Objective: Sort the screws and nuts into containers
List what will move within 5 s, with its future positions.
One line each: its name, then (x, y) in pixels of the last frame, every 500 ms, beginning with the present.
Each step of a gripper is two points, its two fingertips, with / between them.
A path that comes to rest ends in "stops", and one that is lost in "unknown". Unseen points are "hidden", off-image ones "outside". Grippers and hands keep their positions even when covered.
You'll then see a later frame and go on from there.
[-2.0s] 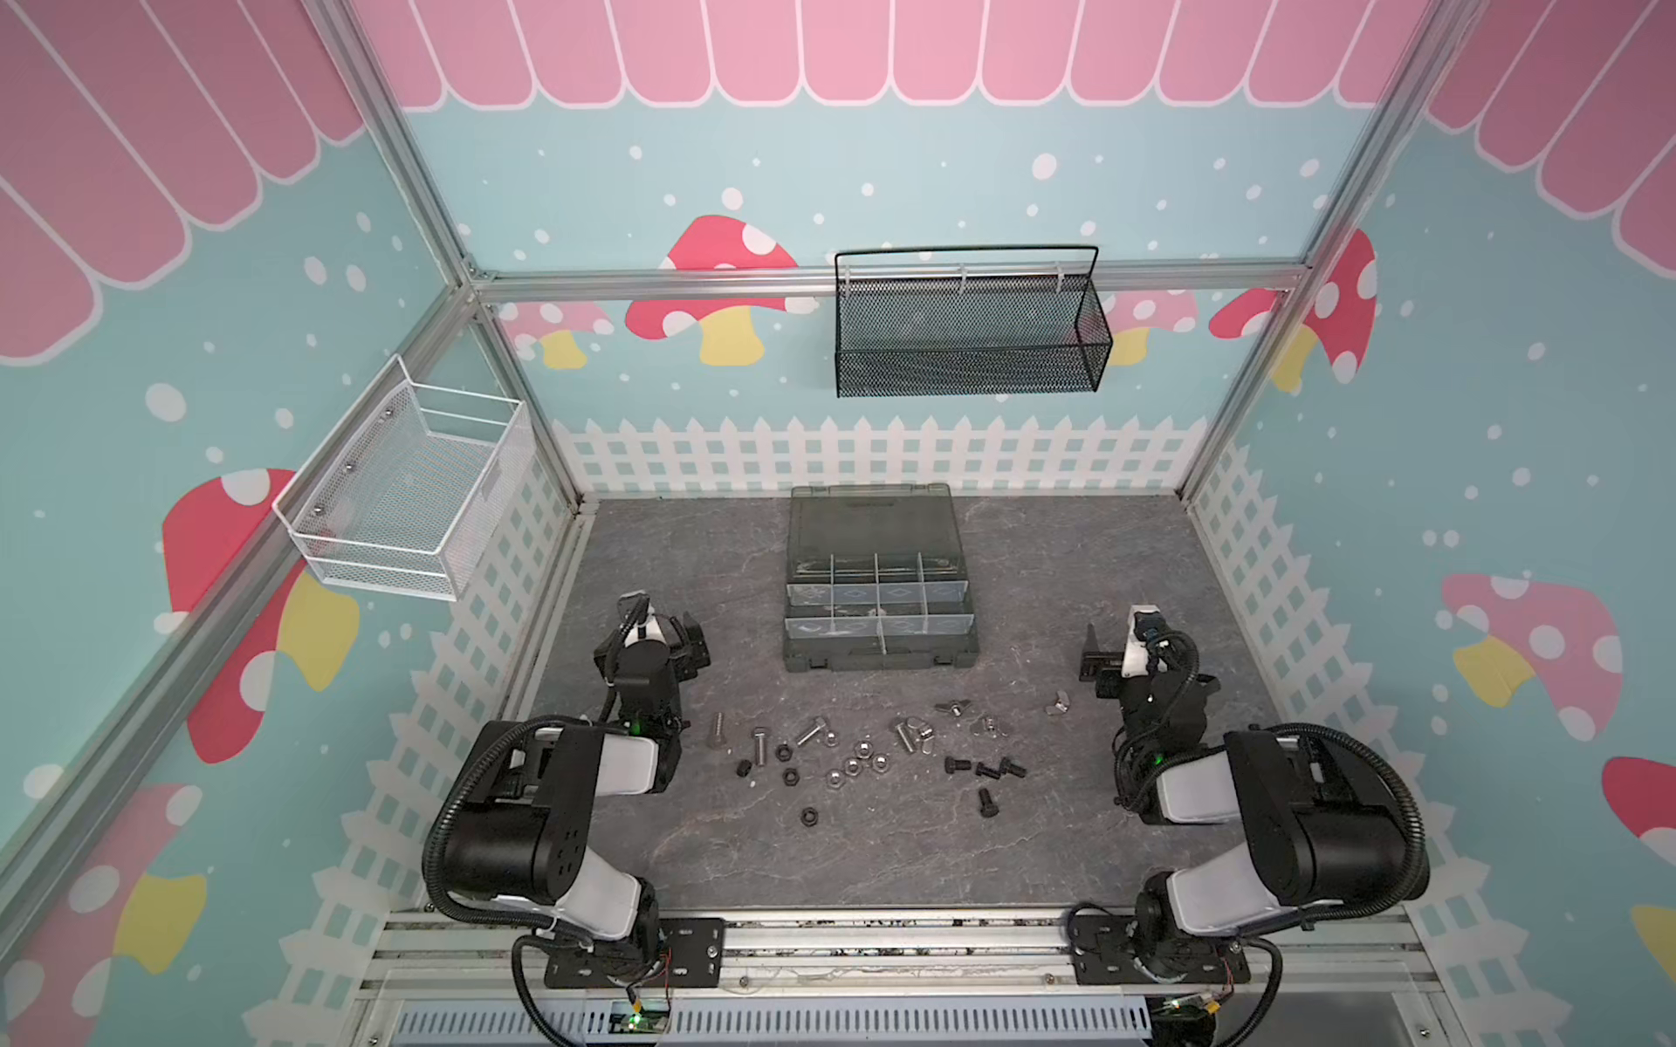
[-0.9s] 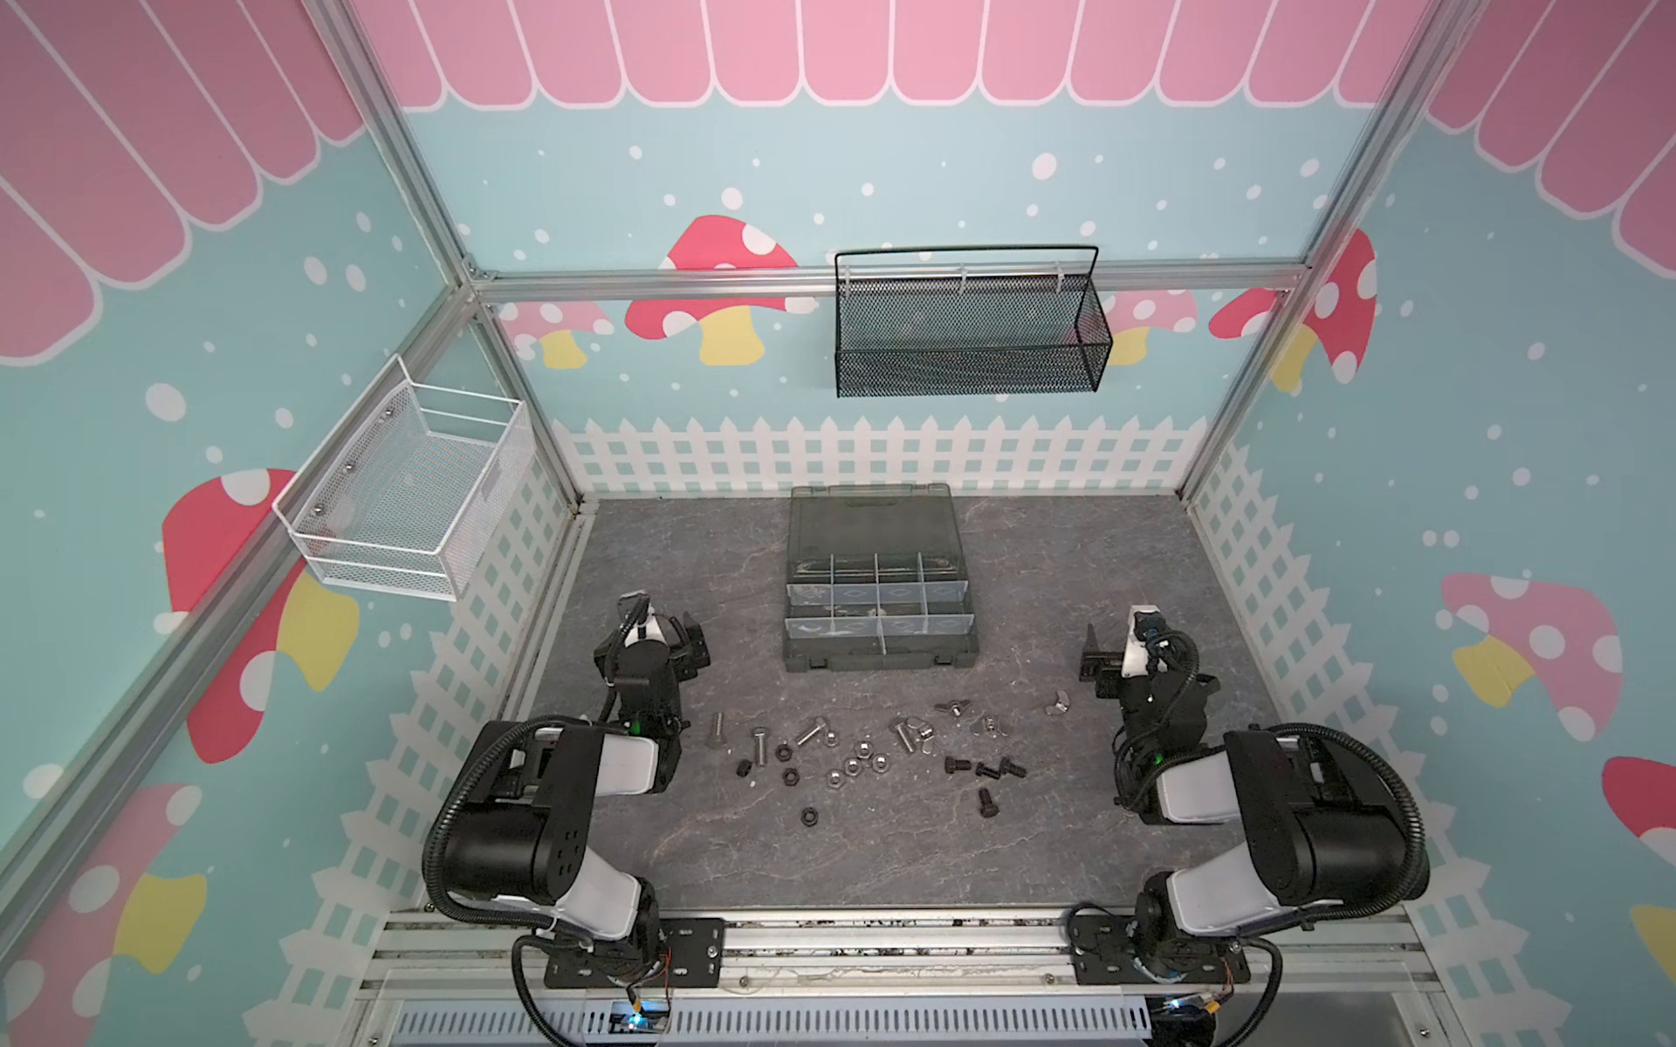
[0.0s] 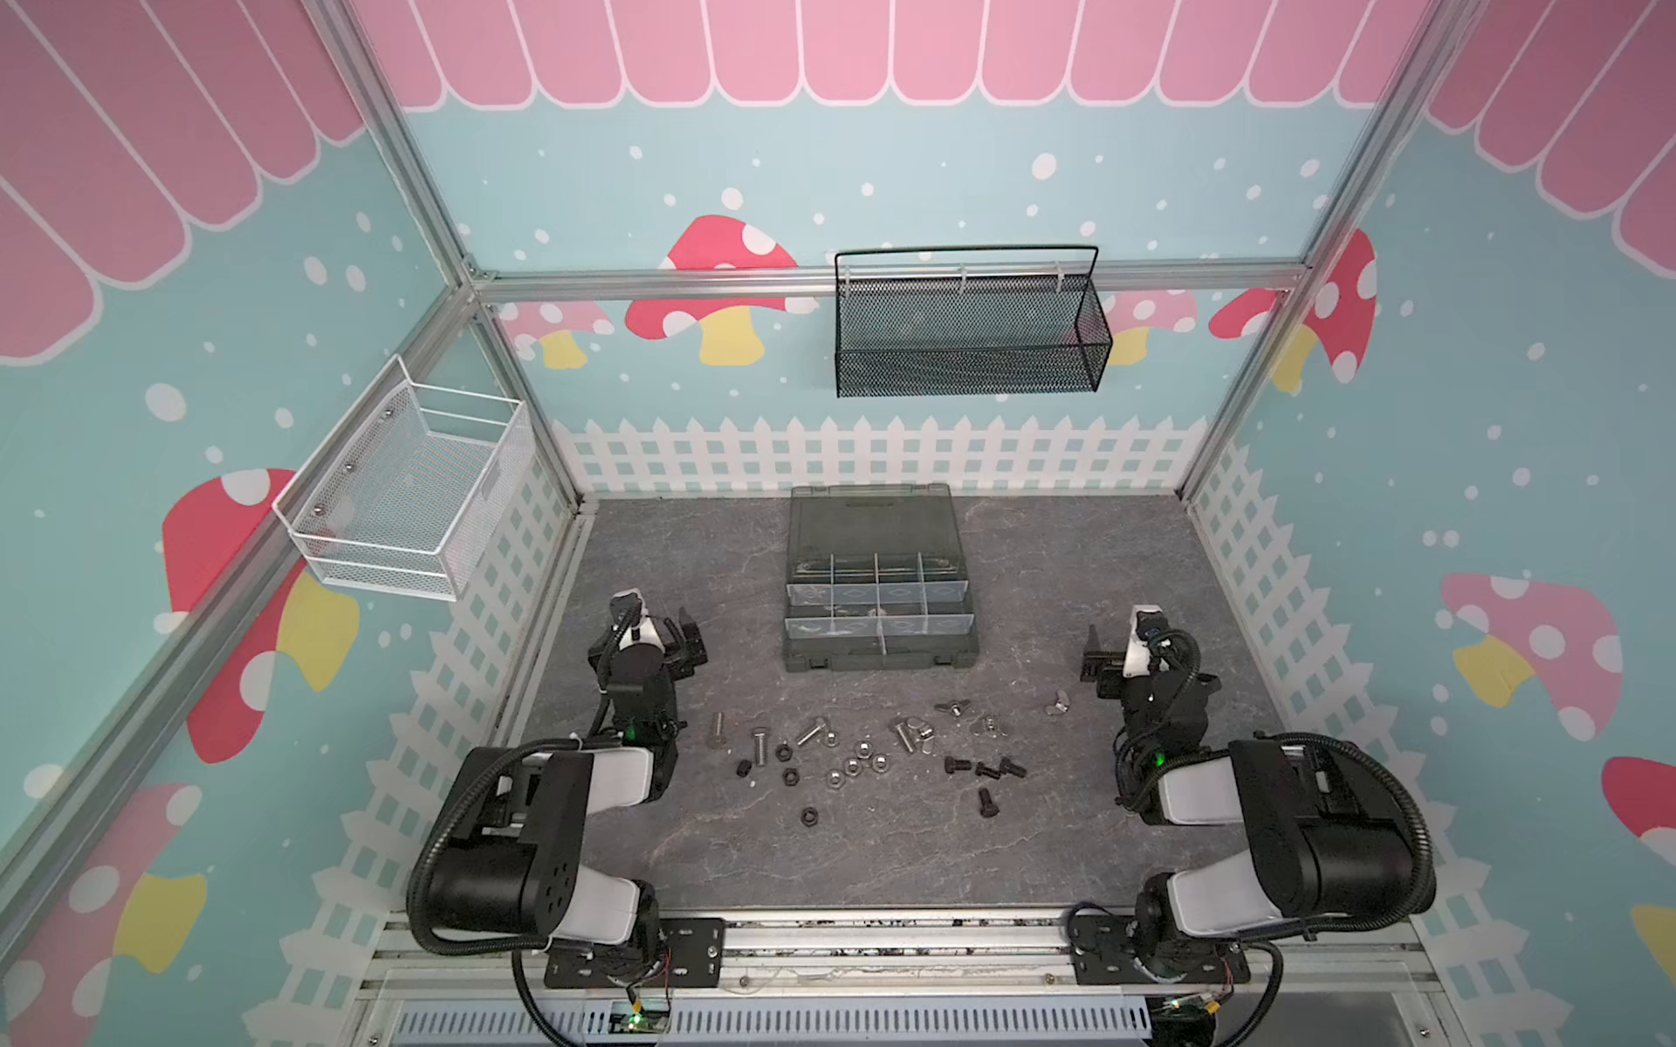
right gripper: (1092, 628)/(1152, 623) (1094, 645)/(1145, 644) (1065, 683)/(1104, 686) (1044, 706)/(1077, 712) (1042, 710)/(1073, 717) (1040, 714)/(1069, 721) (1035, 706)/(1064, 714) (1039, 705)/(1059, 712) (1042, 707)/(1055, 712) stops

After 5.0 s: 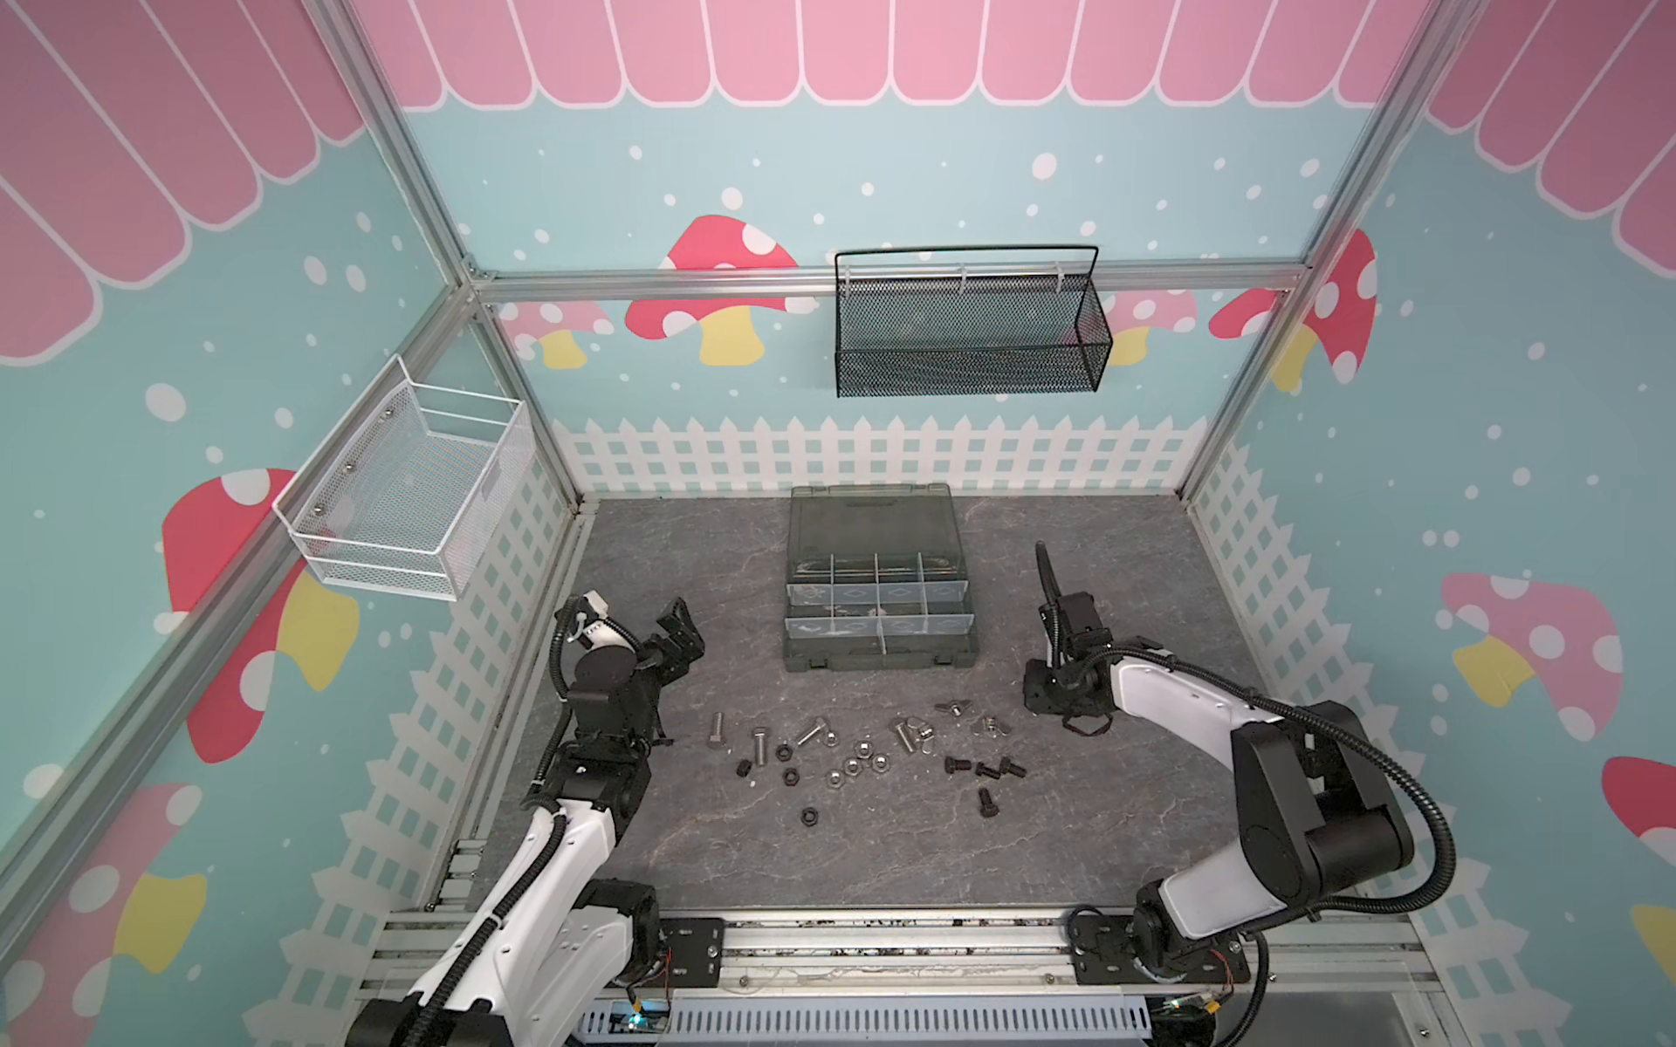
left gripper: (610, 602)/(681, 599) (610, 602)/(681, 599) (608, 603)/(678, 600) (608, 605)/(678, 602) (608, 605)/(678, 602) (608, 605)/(676, 602) (608, 605)/(678, 605) (644, 610)/(710, 612) stops
right gripper: (1029, 704)/(1042, 709) (987, 644)/(1000, 647) (948, 640)/(961, 643) (937, 646)/(950, 649) (934, 644)/(948, 647) (930, 644)/(951, 649) (953, 662)/(974, 665) (995, 736)/(1016, 741) (995, 750)/(1015, 755) (984, 734)/(1005, 739) (979, 726)/(997, 731)

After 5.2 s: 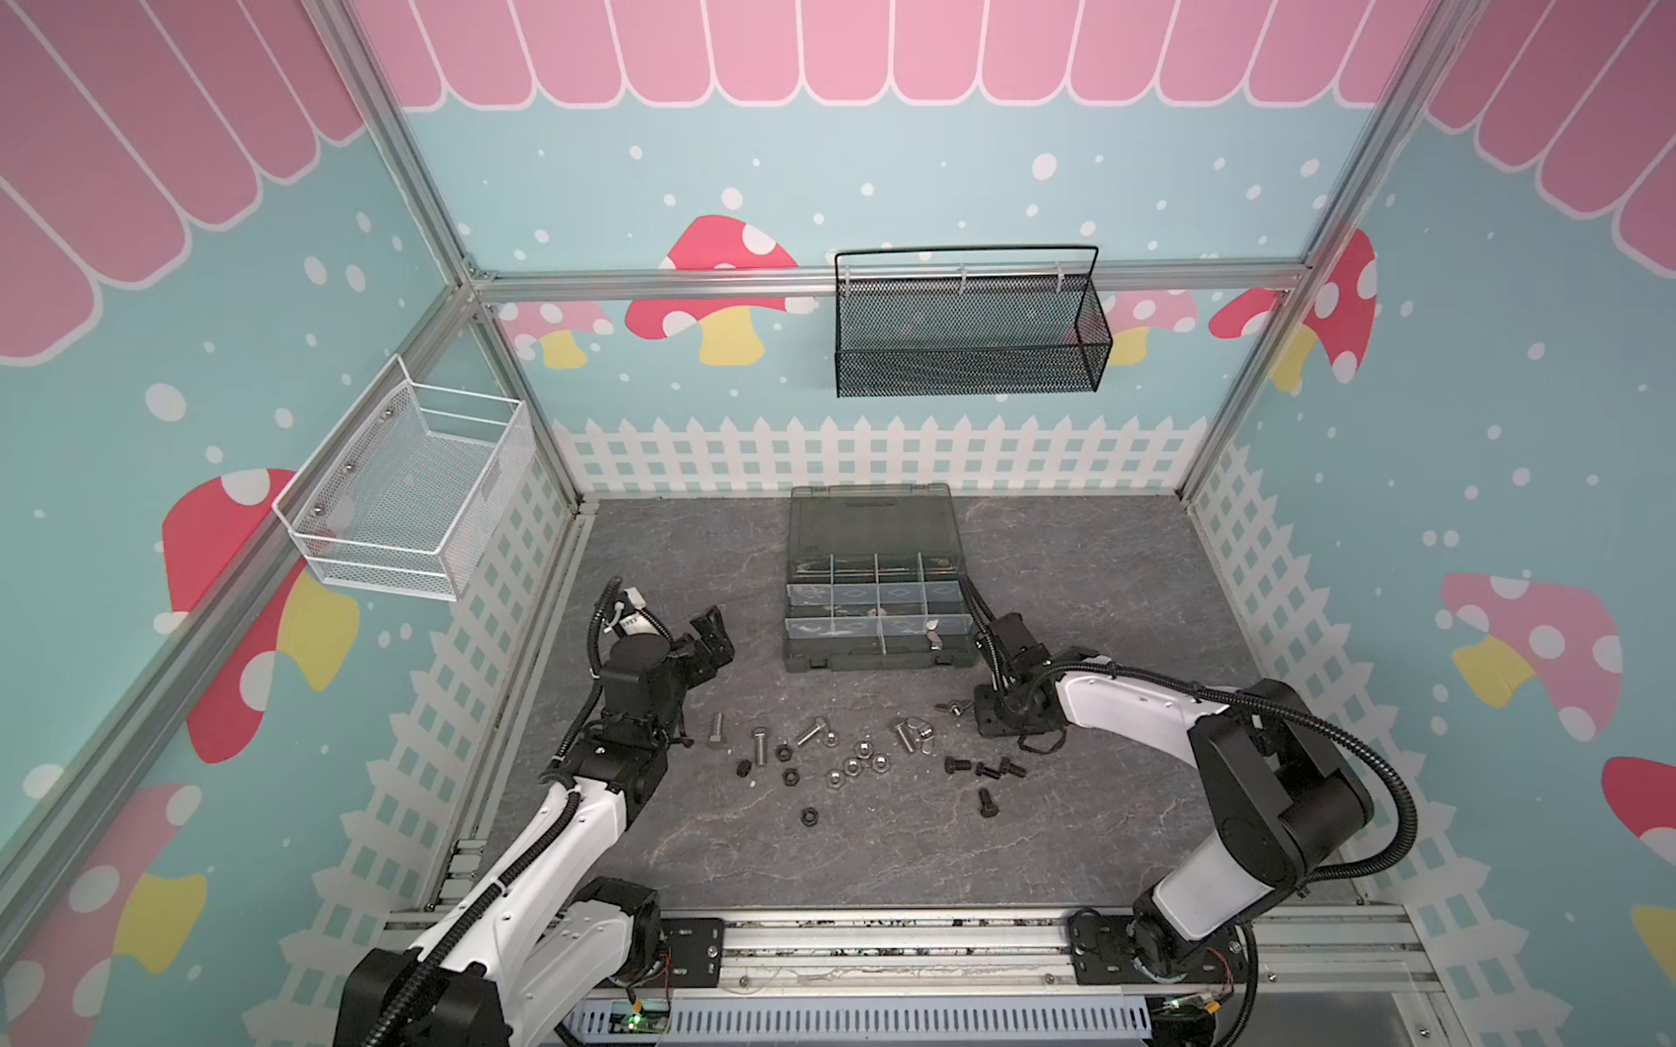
right gripper: (979, 725)/(995, 730) (979, 727)/(994, 732) (977, 717)/(990, 722) (964, 679)/(977, 681) (944, 645)/(958, 647) (937, 647)/(951, 649) (936, 647)/(955, 649) (944, 656)/(965, 658) (949, 702)/(973, 702) stops

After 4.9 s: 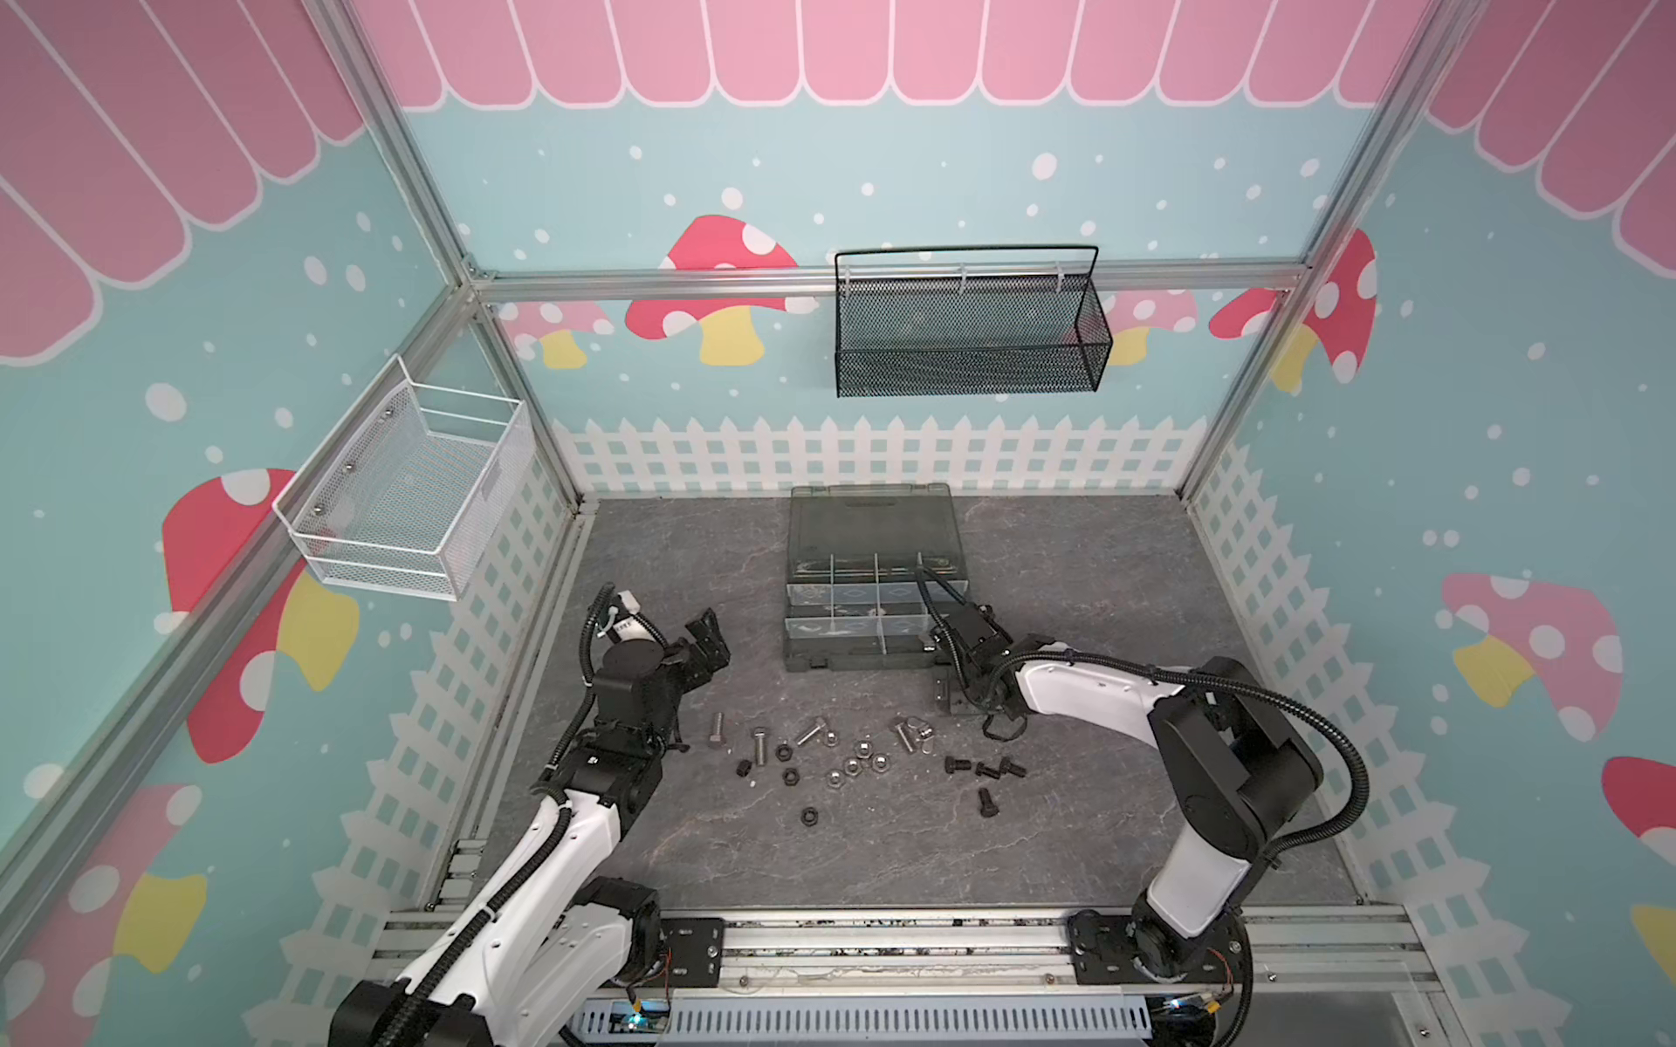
right gripper: (943, 712)/(966, 712) (943, 712)/(966, 712) (948, 725)/(972, 722) (947, 718)/(966, 717) (944, 715)/(960, 716) (943, 716)/(956, 718) (934, 696)/(948, 699) (917, 652)/(930, 654) (896, 649)/(909, 652) (893, 649)/(911, 652) (913, 667)/(932, 668)

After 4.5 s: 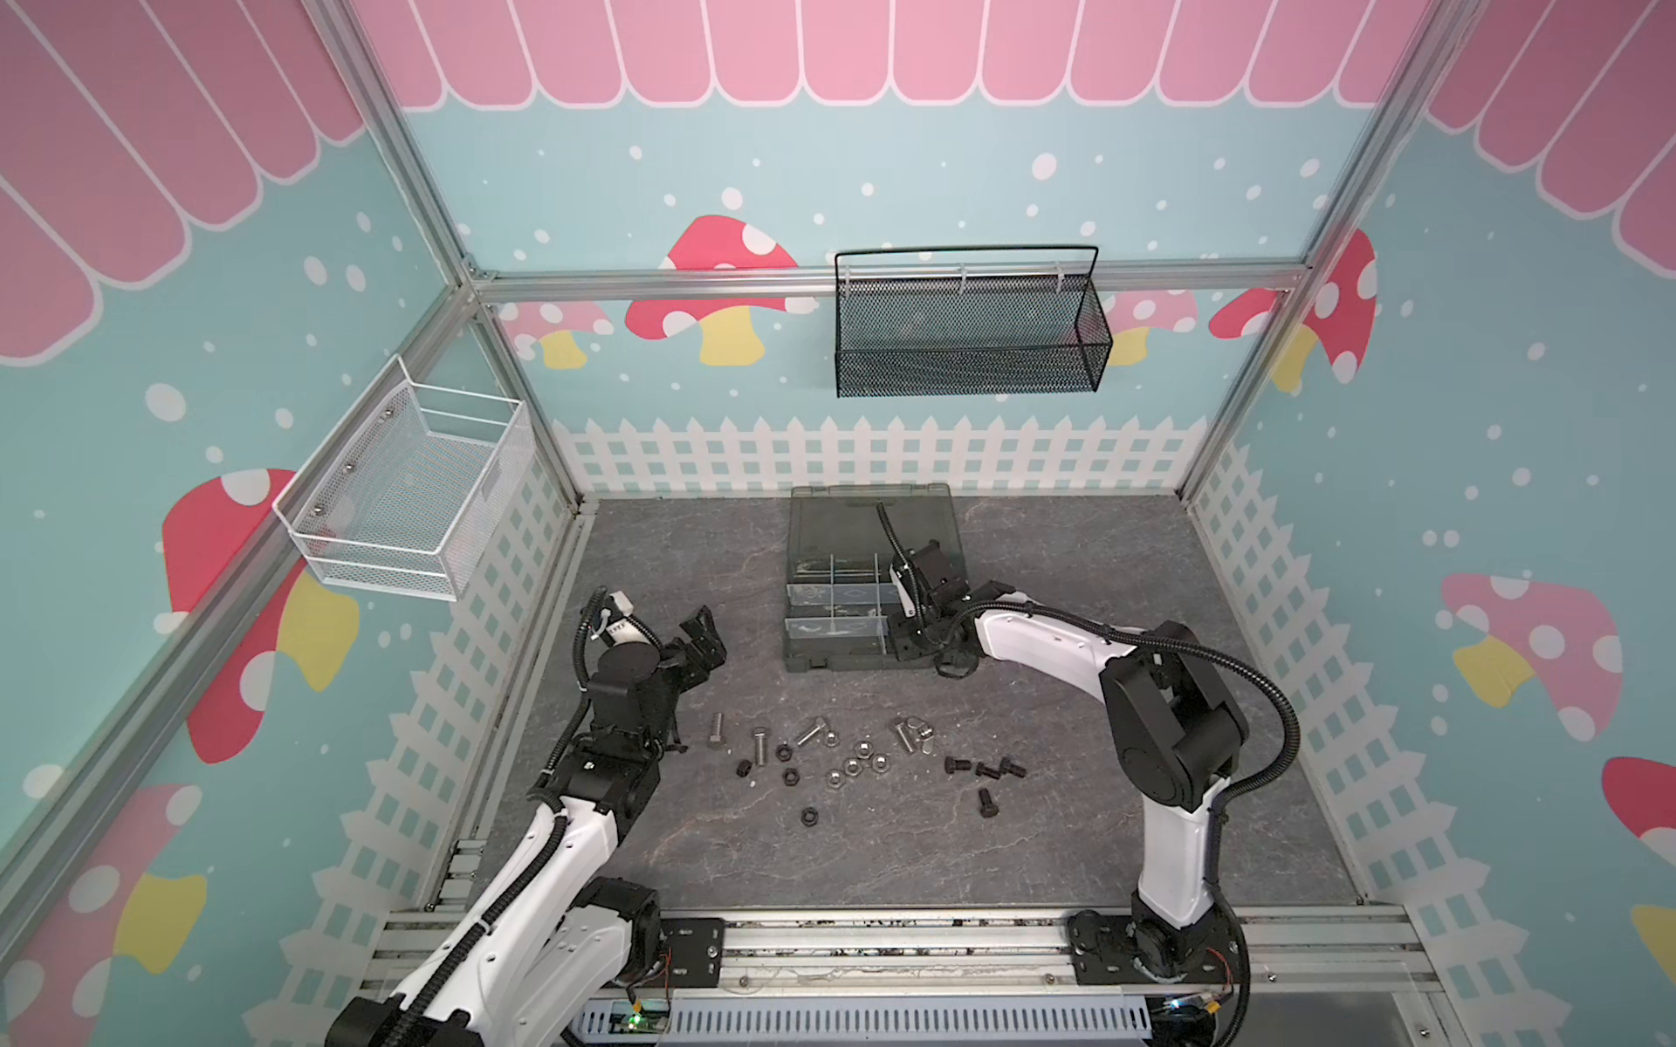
right gripper: (893, 649)/(911, 652) (913, 667)/(932, 668) (932, 684)/(953, 684) (932, 710)/(953, 708) (920, 736)/(941, 731) (913, 740)/(932, 735) (911, 739)/(926, 736) (913, 717)/(926, 715) (914, 691)/(928, 690) (916, 665)/(929, 665) (909, 656)/(922, 656)

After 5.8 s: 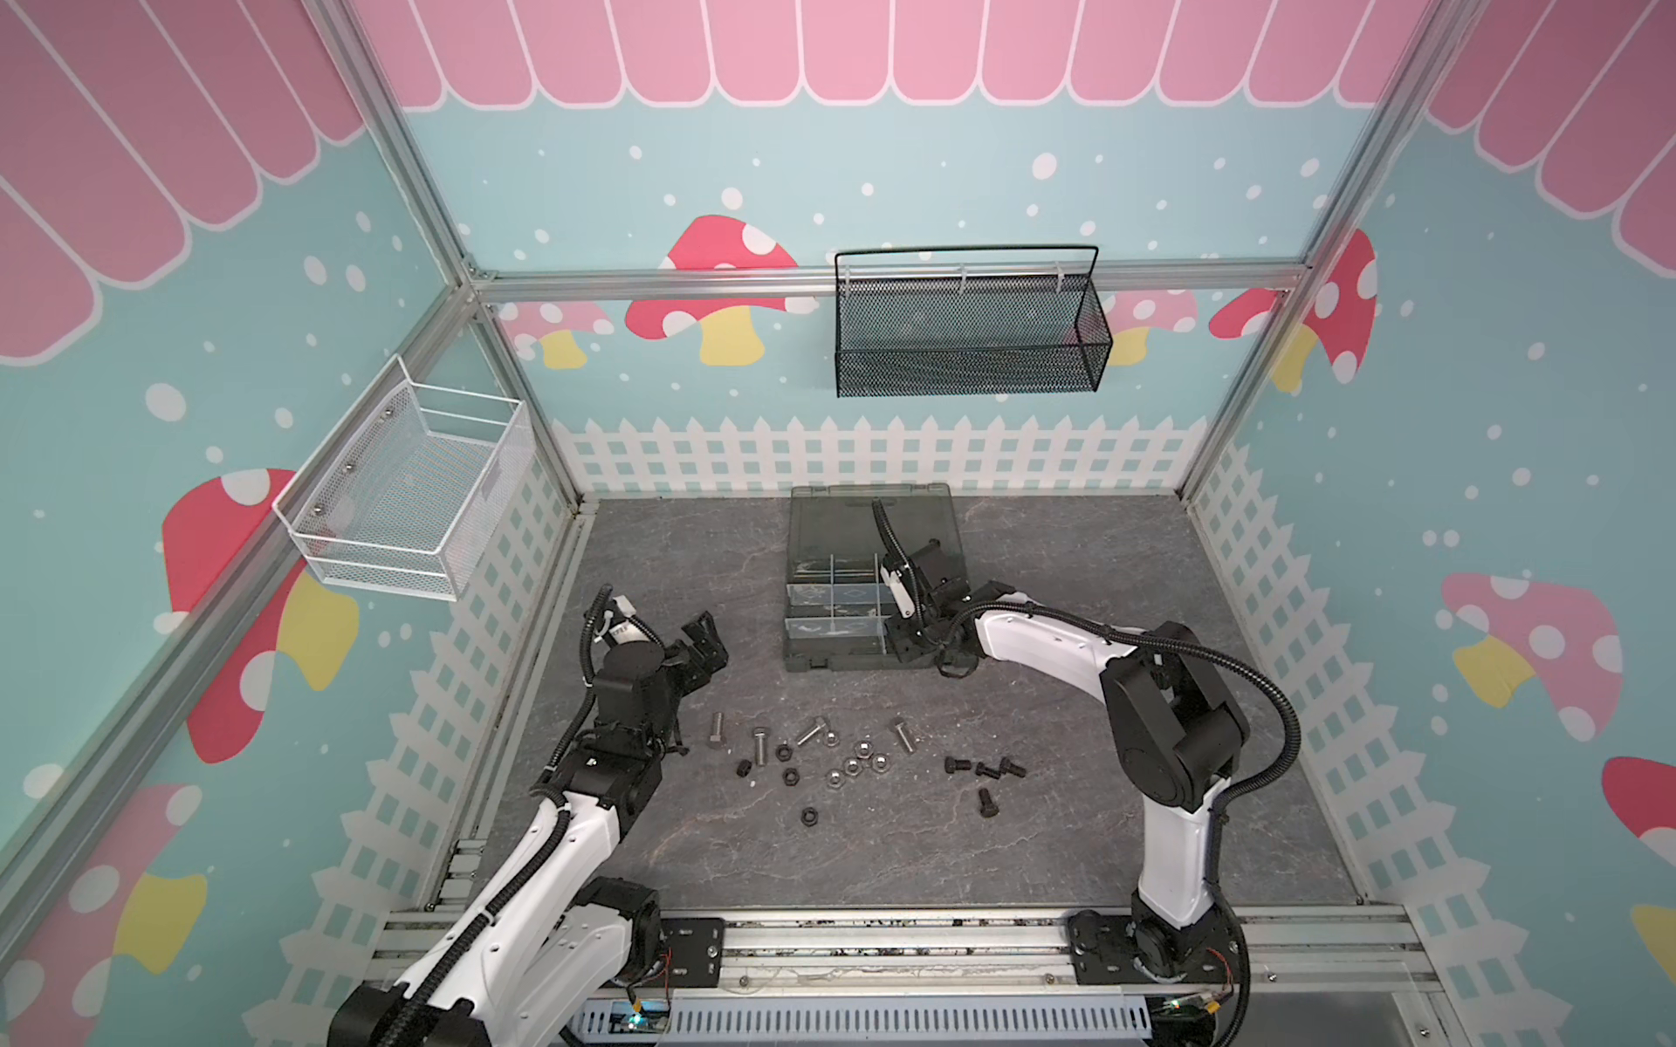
left gripper: (642, 612)/(707, 612) (642, 612)/(707, 615) (642, 617)/(707, 619) (686, 658)/(734, 662) (709, 693)/(749, 692) (714, 711)/(754, 711) (709, 726)/(747, 723) (708, 730)/(741, 727) stops
right gripper: (893, 649)/(906, 649) (891, 649)/(908, 649) (892, 649)/(911, 649) (918, 655)/(941, 658) (962, 657)/(992, 670) (999, 672)/(1030, 689) stops

